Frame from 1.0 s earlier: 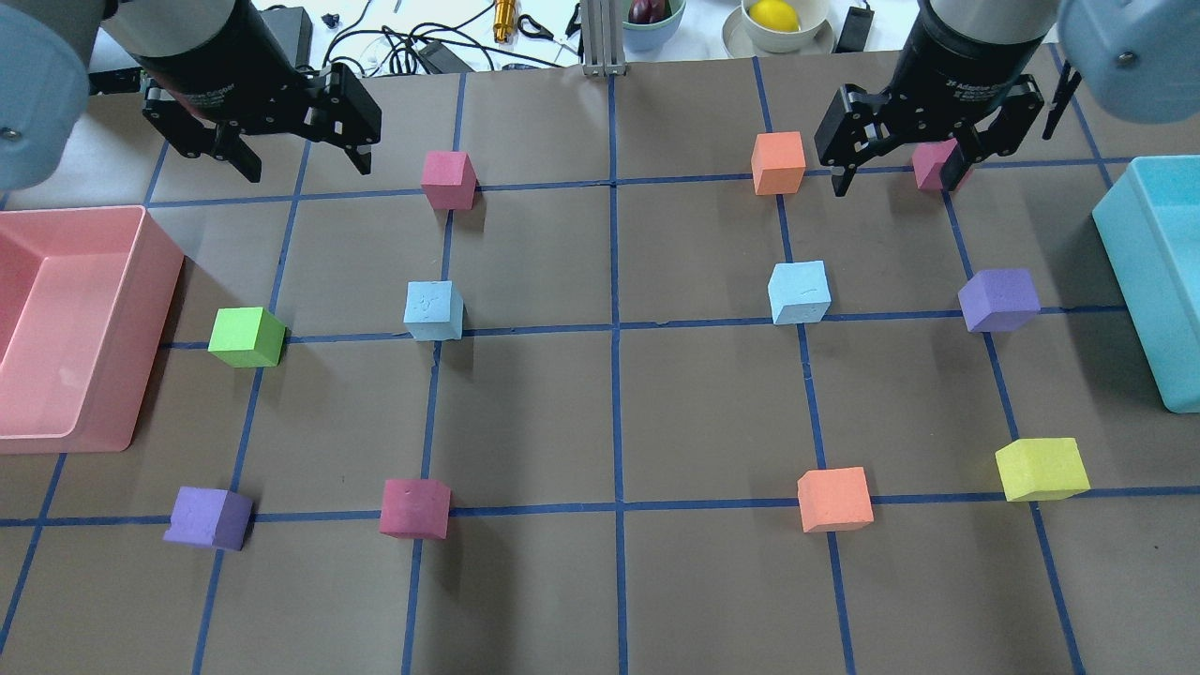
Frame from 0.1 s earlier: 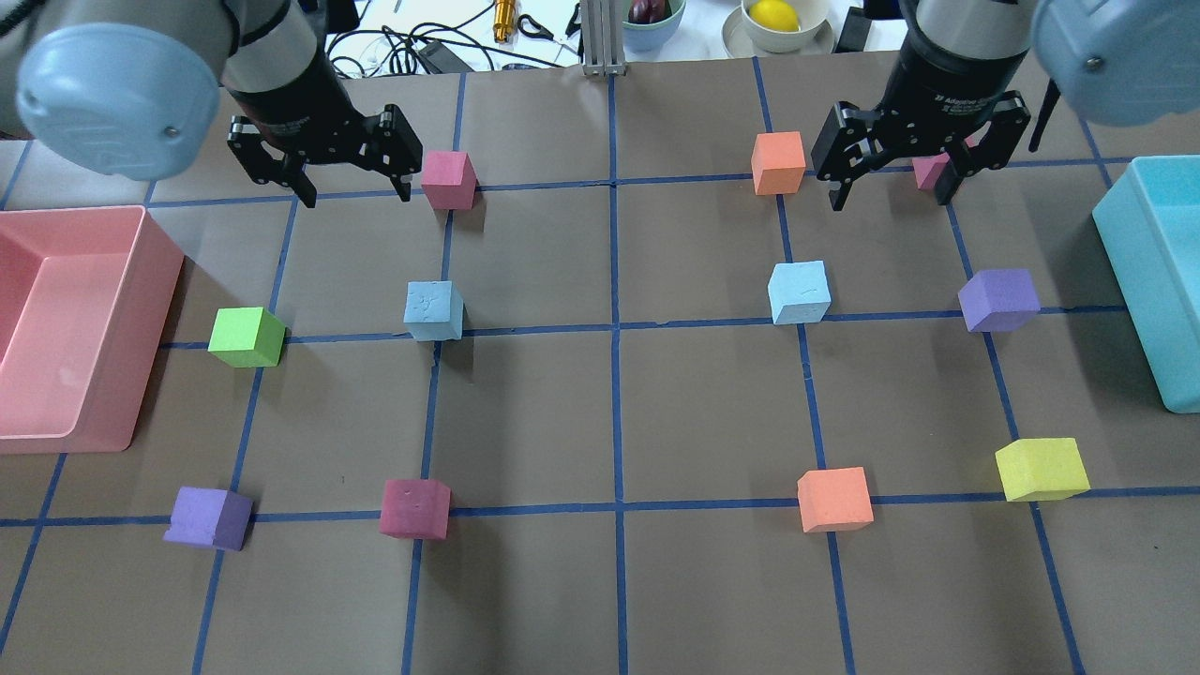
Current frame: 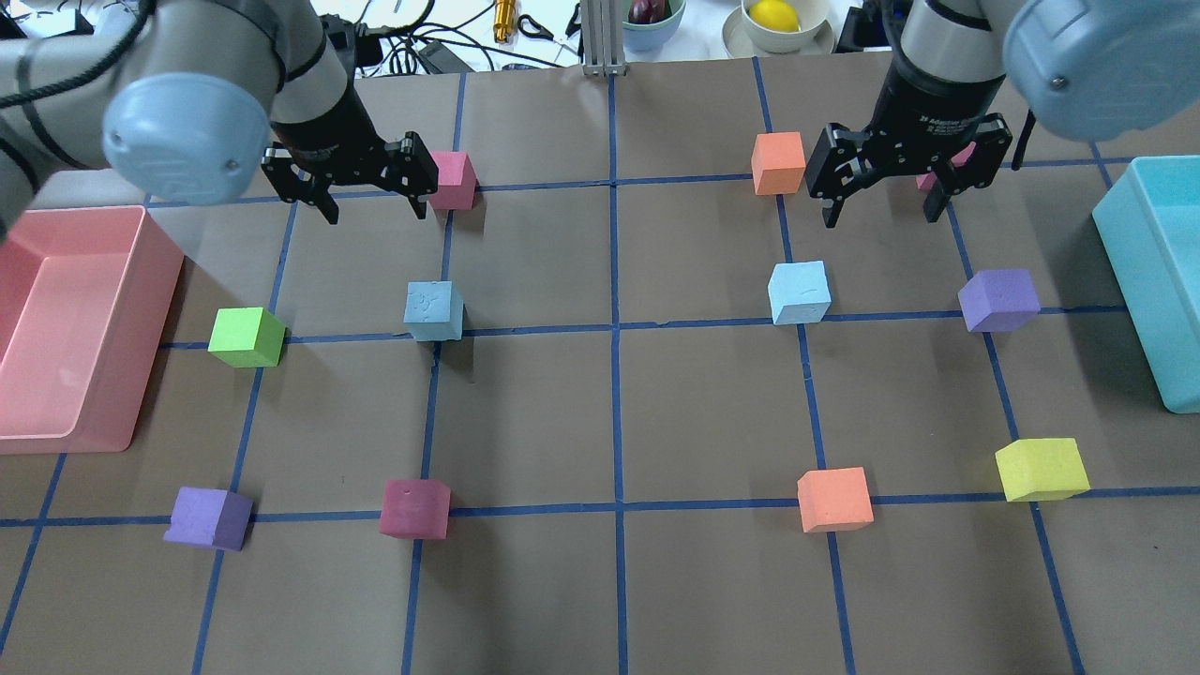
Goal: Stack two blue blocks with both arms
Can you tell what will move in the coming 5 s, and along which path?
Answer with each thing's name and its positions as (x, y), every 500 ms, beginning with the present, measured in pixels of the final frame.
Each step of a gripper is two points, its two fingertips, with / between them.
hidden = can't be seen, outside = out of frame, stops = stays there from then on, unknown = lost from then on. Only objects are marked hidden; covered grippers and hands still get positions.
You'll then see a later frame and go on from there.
light blue block: (433, 311) (433, 311) (433, 311) (433, 311) (435, 307) (432, 296) (428, 282) (416, 278) (404, 277) (402, 257) (411, 236)
light blue block: (799, 292) (799, 292) (799, 292) (799, 292) (799, 292) (800, 274) (778, 191) (686, 176) (632, 191) (616, 202) (613, 204)
robot's left gripper: (341, 219)/(421, 214) (380, 271)/(449, 267) (395, 295)/(460, 291) (401, 309)/(464, 305) (417, 308)/(454, 306) (414, 292)/(447, 290) (410, 280)/(443, 278) (401, 276)/(434, 274) (388, 275)/(421, 273) (385, 259)/(418, 258) (385, 230)/(419, 228)
robot's right gripper: (831, 217)/(922, 213) (793, 244)/(867, 241) (780, 263)/(848, 260) (775, 277)/(841, 275) (770, 285)/(833, 283) (779, 270)/(819, 269) (761, 178)/(802, 180) (667, 158)/(706, 163) (615, 181)/(652, 186) (600, 195)/(637, 199) (598, 196)/(634, 200)

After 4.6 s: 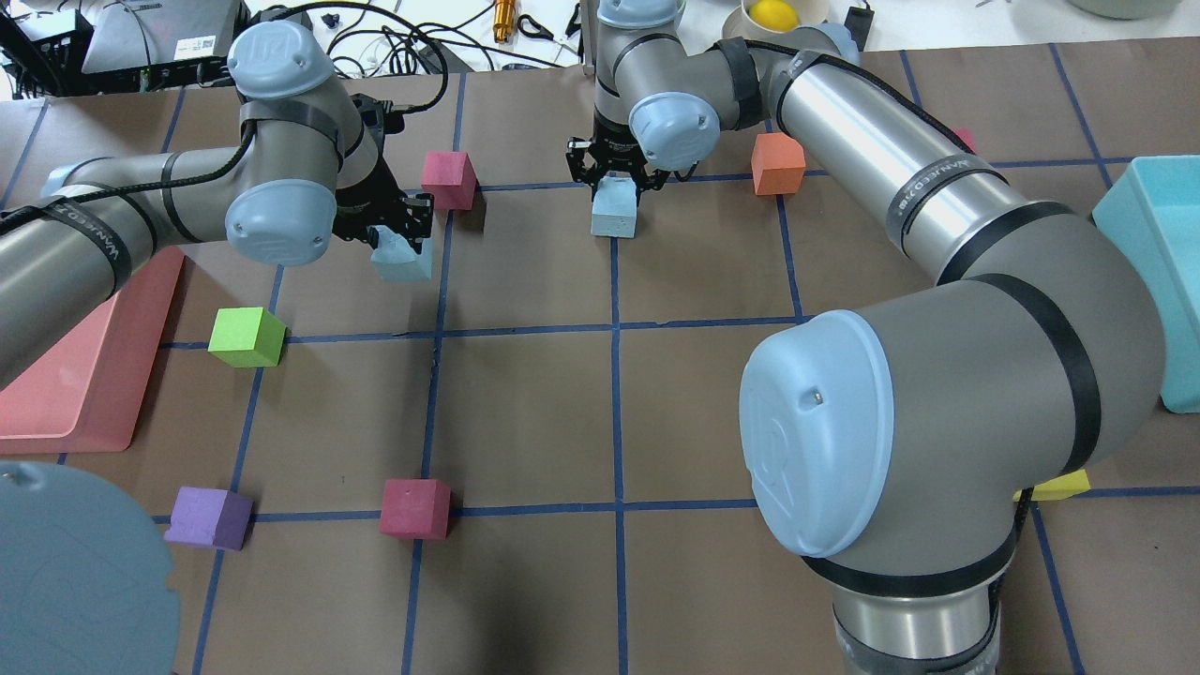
light blue block: (401, 251) (414, 230) (427, 210) (445, 190) (498, 179) (551, 168) (595, 161) (605, 170) (613, 177) stops
robot's left gripper: (385, 251)/(417, 250) (387, 222)/(420, 220) (404, 197)/(438, 193) (422, 190)/(456, 185) (475, 176)/(508, 170) (542, 166)/(575, 159) (579, 161)/(612, 155) (592, 176)/(624, 171) (596, 176)/(628, 171) (594, 178)/(627, 173) (579, 174)/(642, 164)
robot's right gripper: (600, 196)/(636, 200) (598, 195)/(634, 199) (592, 188)/(642, 194) (605, 162)/(668, 171) (696, 127)/(769, 138) (787, 143)/(870, 154) (805, 159)/(893, 169) (811, 160)/(902, 171) (815, 164)/(909, 175) (819, 171)/(915, 181) (822, 168)/(918, 179)

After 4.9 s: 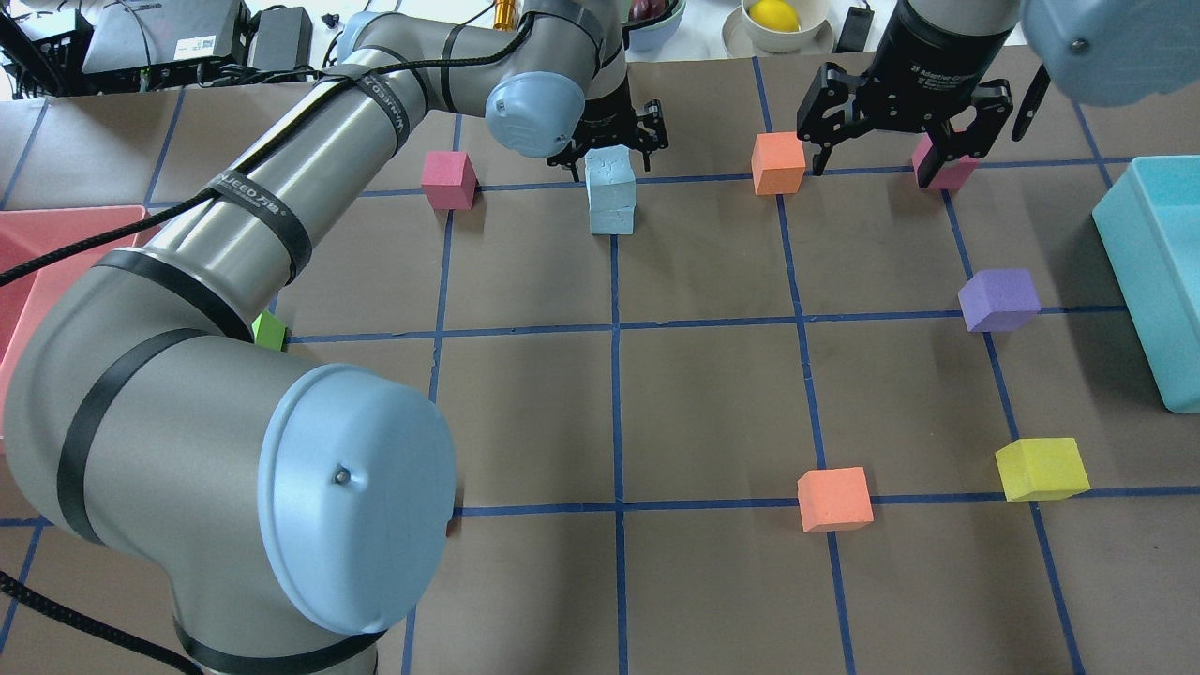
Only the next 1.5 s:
robot's left gripper: (579, 176)/(642, 166) (539, 145)/(607, 135) (365, 108)/(450, 109) (282, 150)/(379, 154)
robot's right gripper: (821, 169)/(916, 180) (828, 174)/(928, 185) (832, 203)/(934, 212) (849, 204)/(952, 205)

